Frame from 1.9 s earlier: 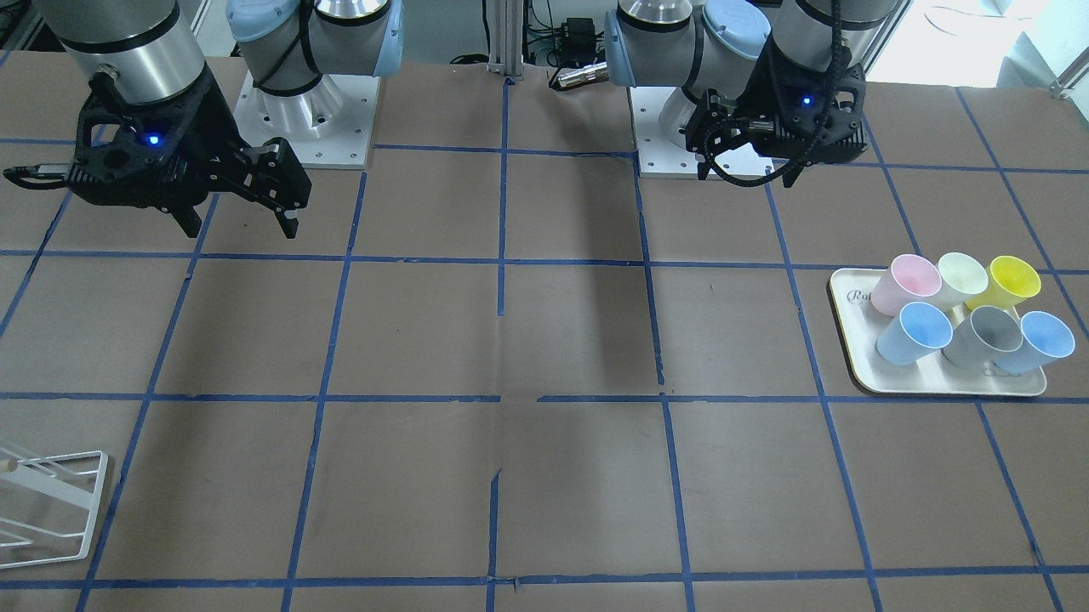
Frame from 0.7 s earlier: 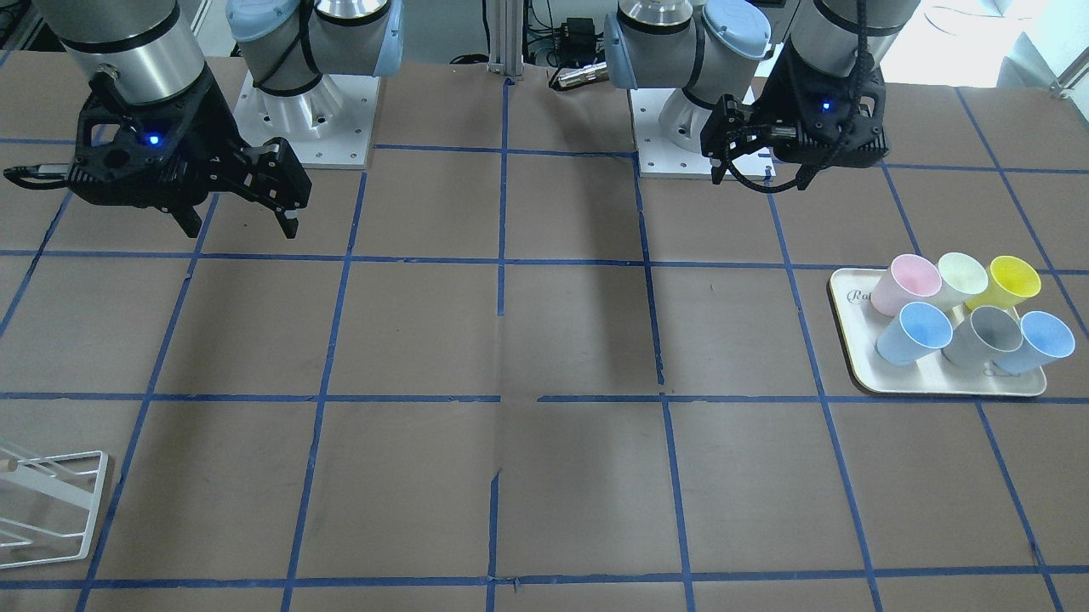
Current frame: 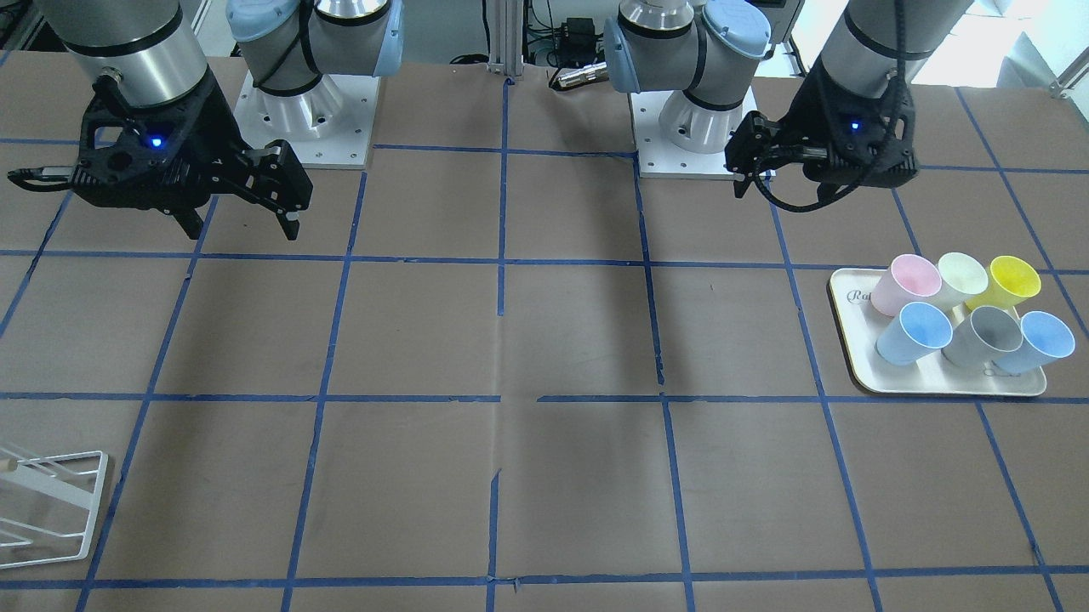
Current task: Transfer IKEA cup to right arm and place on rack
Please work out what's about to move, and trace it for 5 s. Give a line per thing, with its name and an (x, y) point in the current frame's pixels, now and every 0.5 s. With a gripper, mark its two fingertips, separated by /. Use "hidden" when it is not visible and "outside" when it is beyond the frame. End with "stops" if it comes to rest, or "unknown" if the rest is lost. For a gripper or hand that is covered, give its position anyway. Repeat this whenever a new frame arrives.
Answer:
light blue cup: (914, 333) (914, 333) (914, 333) (914, 333) (914, 333) (914, 333) (914, 333) (908, 330) (883, 323) (830, 316) (777, 310)
robot's left gripper: (814, 199)/(738, 193) (882, 218)/(808, 207) (963, 265)/(891, 246) (991, 305)/(923, 286) (990, 338)/(940, 320) (978, 344)/(932, 327) (965, 344)/(923, 327) (947, 342)/(914, 327) (925, 329)/(924, 329) (938, 324)/(937, 323) (853, 316)/(851, 316)

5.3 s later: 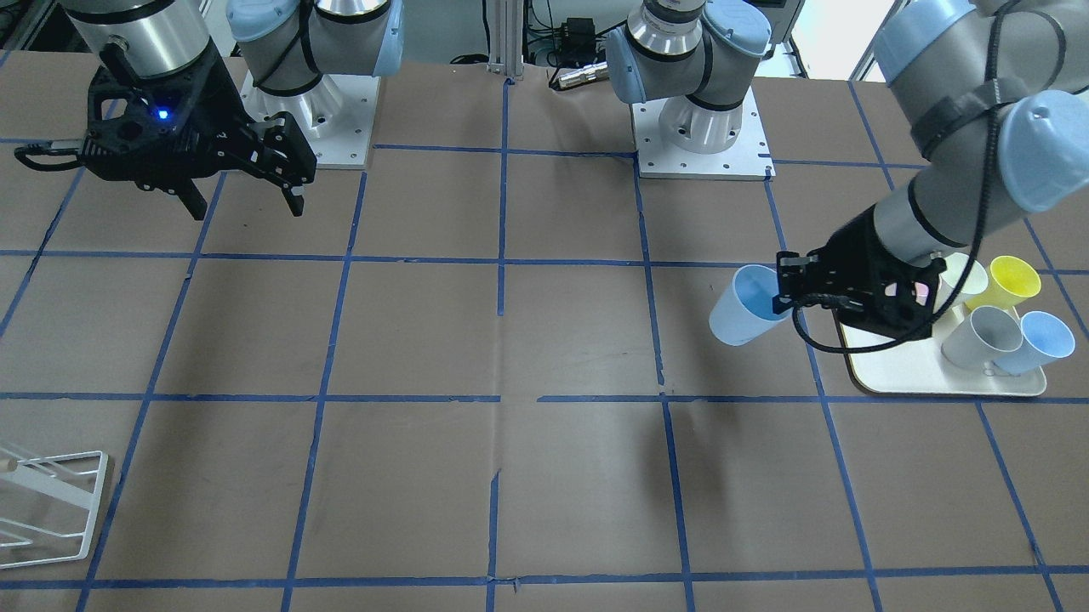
light blue cup: (747, 306) (644, 259) (541, 212) (502, 178) (480, 160) (471, 154) (464, 150) (458, 147) (451, 144) stops
robot's left gripper: (776, 308)/(774, 307) (660, 275)/(658, 275) (569, 221)/(567, 220) (508, 176)/(507, 175) (498, 178)/(498, 177) (484, 169)/(484, 168) (469, 160)/(469, 159) stops
robot's right gripper: (293, 211)/(205, 215) (313, 207)/(230, 227) (316, 194)/(243, 244) (352, 158)/(294, 232) (317, 114)/(273, 183) (377, 108)/(335, 152) (387, 121)/(343, 159) (395, 67)/(340, 146) (393, 76)/(338, 169) (423, 104)/(374, 194) (444, 99)/(402, 188)

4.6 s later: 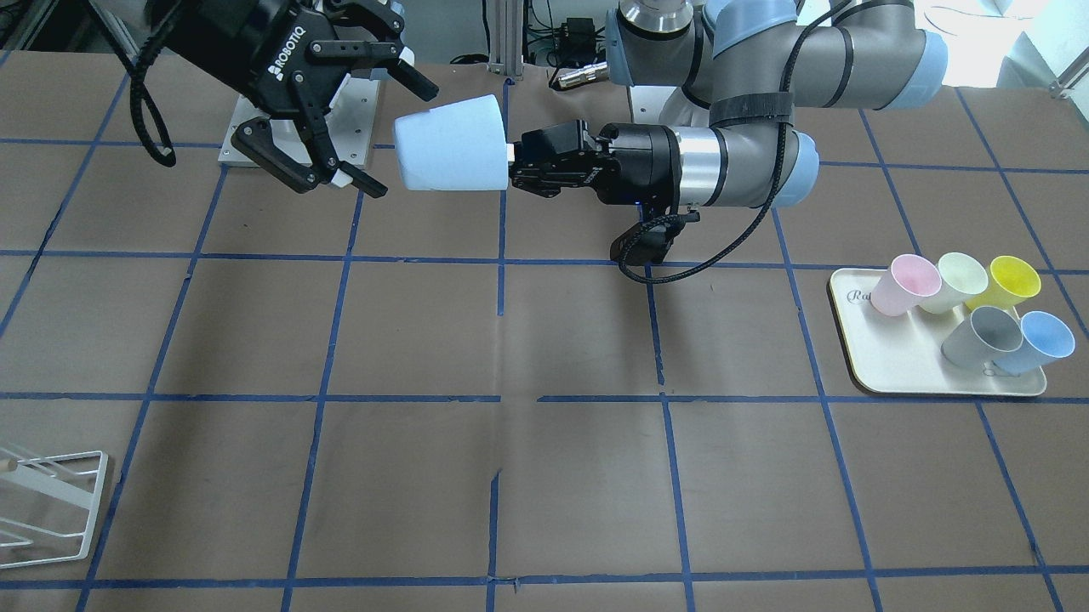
light blue cup: (451, 144) (446, 142) (444, 138) (442, 133) (438, 128) (442, 119) (450, 111) (457, 102) (431, 112) (400, 126) (369, 139)
robot's left gripper: (465, 159)/(465, 158) (462, 157)/(462, 156) (458, 152)/(459, 151) (457, 149)/(458, 148) (457, 148)/(458, 147) (457, 142)/(458, 141) (457, 139)/(457, 138) (457, 145)/(461, 122) (464, 149)/(469, 123) (517, 188)/(520, 168) (602, 221)/(586, 209)
robot's right gripper: (429, 101)/(382, 191) (444, 102)/(402, 190) (440, 110)/(403, 195) (443, 103)/(410, 187) (442, 101)/(412, 180) (438, 96)/(414, 160) (438, 87)/(415, 145) (439, 80)/(418, 134) (438, 79)/(416, 134) (431, 75)/(409, 128) (360, 113)/(329, 164)

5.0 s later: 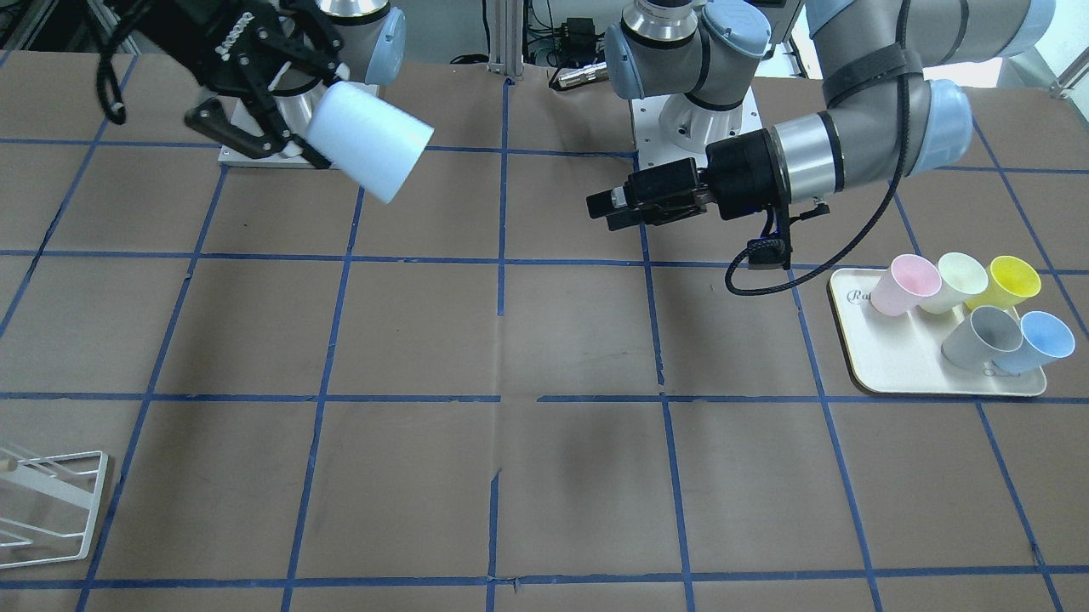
light blue cup: (369, 139) (188, 208) hidden hidden hidden hidden hidden hidden hidden hidden hidden
robot's left gripper: (602, 221)/(586, 209) (705, 235)/(657, 233) (785, 223)/(715, 223) (784, 212)/(708, 212) (779, 205)/(703, 202) (779, 200)/(704, 196) (784, 198)/(708, 194) (783, 197)/(706, 193) (783, 196)/(706, 192) (782, 190)/(706, 186) (781, 185)/(704, 180)
robot's right gripper: (360, 113)/(329, 164) (183, 174)/(138, 215) (40, 230)/outside outside outside outside outside outside outside outside outside

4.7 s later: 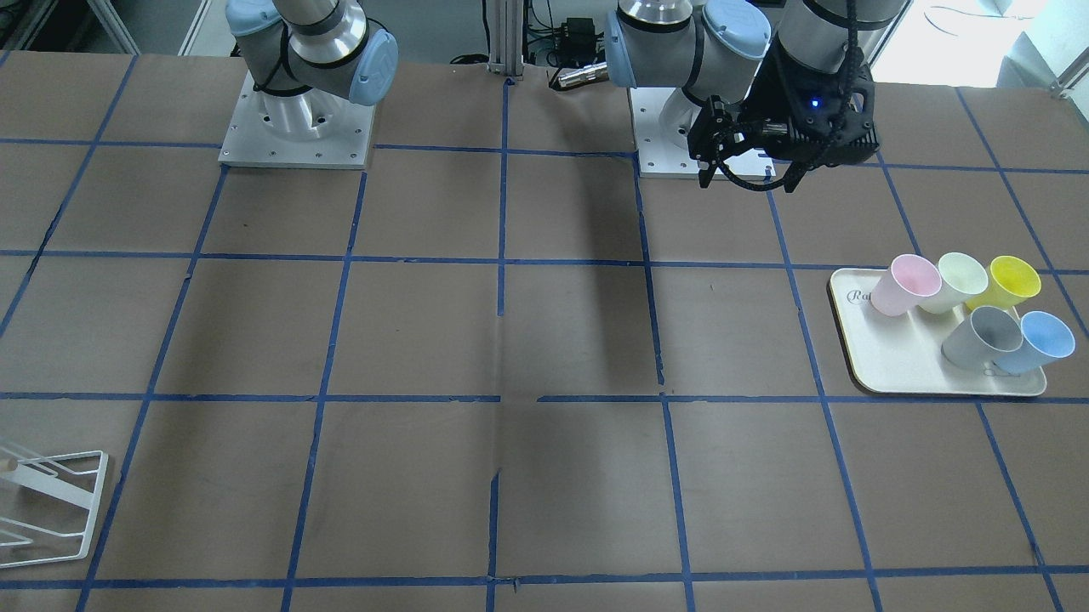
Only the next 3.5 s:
robot's right gripper: outside (71, 234)/outside (246, 165)/(148, 177) (267, 202)/(173, 202) (279, 226)/(185, 223) (280, 233)/(188, 231) (274, 235)/(182, 232) (268, 236)/(176, 233)

